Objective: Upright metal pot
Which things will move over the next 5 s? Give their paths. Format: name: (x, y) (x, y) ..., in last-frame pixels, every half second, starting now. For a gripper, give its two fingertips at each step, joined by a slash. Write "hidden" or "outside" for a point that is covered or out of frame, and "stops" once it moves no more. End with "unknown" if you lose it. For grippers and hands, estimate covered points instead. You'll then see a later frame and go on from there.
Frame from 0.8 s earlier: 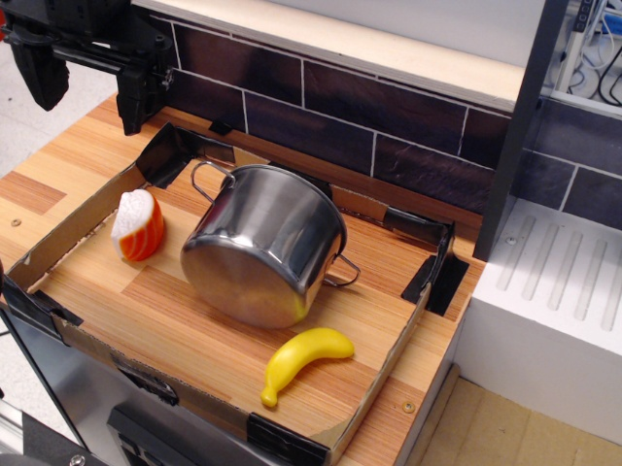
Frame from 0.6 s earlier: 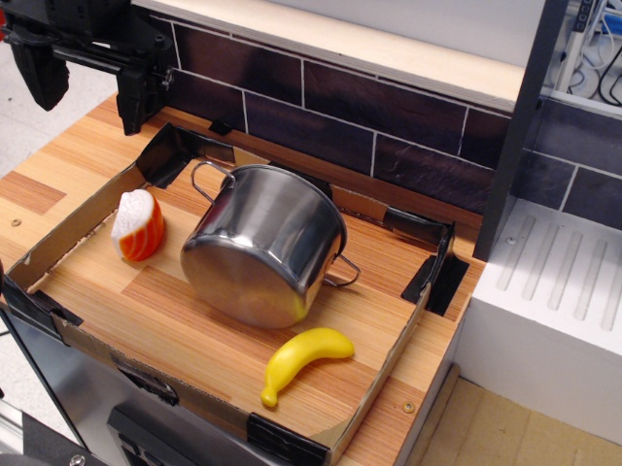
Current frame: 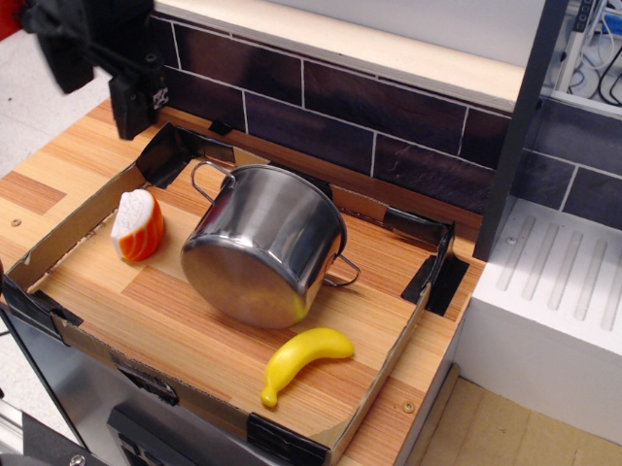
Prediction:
metal pot: (264, 246) (264, 246) (264, 246) (264, 246) (264, 246) (269, 247) (286, 247) (295, 224) (285, 182) (275, 172) (270, 189)
black robot gripper: (68, 93)/(126, 139) (178, 93)/(177, 133) (233, 121)/(203, 159) (254, 140)/(209, 174) (250, 153)/(203, 182) (253, 177)/(205, 203) (252, 201)/(219, 220) (243, 191)/(226, 200) (231, 162)/(214, 170) (221, 162)/(204, 171) (218, 186)/(202, 195)

